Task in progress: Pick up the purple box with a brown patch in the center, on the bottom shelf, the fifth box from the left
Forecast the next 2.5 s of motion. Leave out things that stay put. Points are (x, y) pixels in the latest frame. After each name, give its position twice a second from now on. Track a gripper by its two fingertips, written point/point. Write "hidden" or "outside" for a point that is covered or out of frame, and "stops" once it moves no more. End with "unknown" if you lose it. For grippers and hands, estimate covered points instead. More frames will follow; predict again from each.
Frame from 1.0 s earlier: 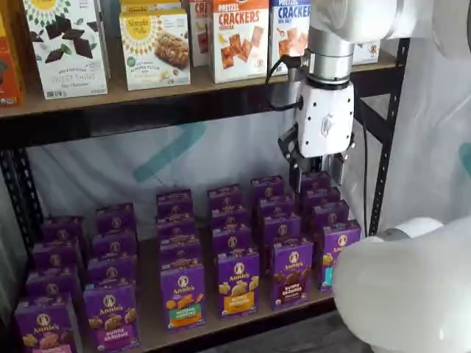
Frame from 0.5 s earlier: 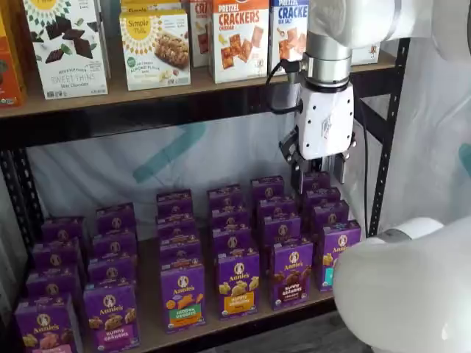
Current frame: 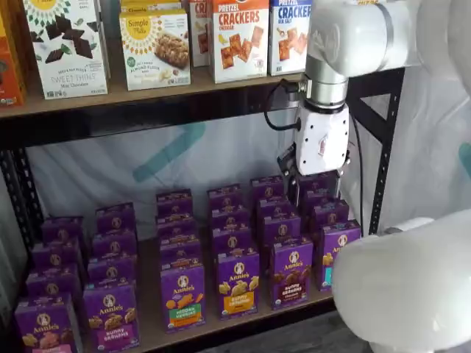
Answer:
robot gripper: (296, 206)/(336, 198) (293, 226)/(331, 218) (290, 248)/(326, 240) (288, 266)/(322, 259) (288, 274)/(319, 266) (283, 274)/(313, 268)

